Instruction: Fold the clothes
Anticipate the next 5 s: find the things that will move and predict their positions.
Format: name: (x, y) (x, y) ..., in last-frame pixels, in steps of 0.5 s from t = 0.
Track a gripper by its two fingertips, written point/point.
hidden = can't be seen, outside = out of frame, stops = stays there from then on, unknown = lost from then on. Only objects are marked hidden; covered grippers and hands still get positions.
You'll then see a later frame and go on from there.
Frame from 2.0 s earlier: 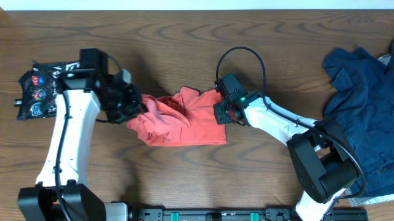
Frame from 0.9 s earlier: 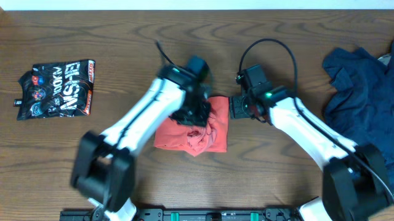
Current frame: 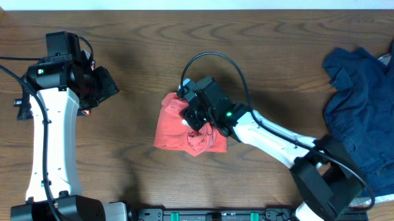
red t-shirt: (190, 125) (211, 118) (212, 118) (213, 118) (215, 116) (218, 109) (220, 108) (224, 108) (228, 108) (231, 109) (231, 108)
robot's left gripper: (102, 96)/(116, 87) (103, 98)/(118, 89) (126, 96)/(143, 90) (166, 98)/(182, 96) (170, 124)/(186, 123) (170, 118)/(187, 117) (181, 84)/(200, 84) (185, 122)/(200, 121) (180, 104)/(200, 103) (190, 106)/(212, 103) (197, 91)/(218, 89)
robot's right gripper: (181, 113)/(189, 106) (238, 106)/(244, 106) (242, 98)/(255, 98) (214, 129)/(223, 127) (236, 145)/(248, 143) (262, 103)/(279, 106) (237, 107)/(254, 107) (235, 118)/(257, 117) (254, 96)/(278, 96) (254, 103)/(279, 102) (254, 105)/(279, 104)

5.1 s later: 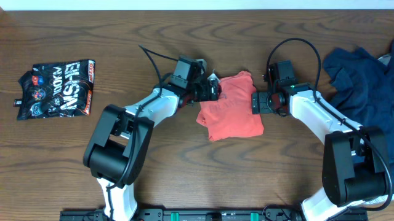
red t-shirt: (231, 108) (233, 109) (242, 114) (178, 108) (113, 102) (62, 97) (60, 97) stops
robot's left gripper: (200, 92)/(221, 90) (205, 93)/(222, 92) (226, 100)/(227, 100) (145, 62)/(146, 62) (44, 72)/(45, 71) (22, 98)/(37, 75) (55, 87)/(72, 67) (138, 130)/(165, 121) (132, 147)/(161, 142) (105, 146)/(141, 147) (102, 150)/(139, 153)
robot's right gripper: (254, 105)/(279, 104) (254, 106)/(280, 106) (255, 106)/(282, 105) (266, 93)/(296, 93) (266, 95)/(297, 95) (266, 96)/(297, 96) (264, 95)/(294, 95) (256, 114)/(283, 117) (273, 119)/(304, 124) (303, 144)/(340, 145) (299, 161)/(335, 164)

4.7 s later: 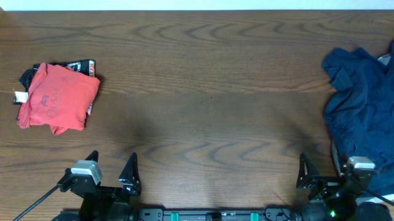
robot's left gripper: (102, 150)/(139, 153) (102, 150)/(139, 153) (102, 150)/(139, 153) (102, 150)/(139, 153) (102, 150)/(139, 153) (102, 150)/(139, 153) (102, 151)/(139, 153) (105, 141)/(138, 137) (104, 127)/(136, 124) stops
robot's right gripper: (302, 154)/(338, 156) (300, 161)/(335, 164) (303, 143)/(339, 146) (288, 122)/(323, 121) (284, 124)/(319, 122) stops

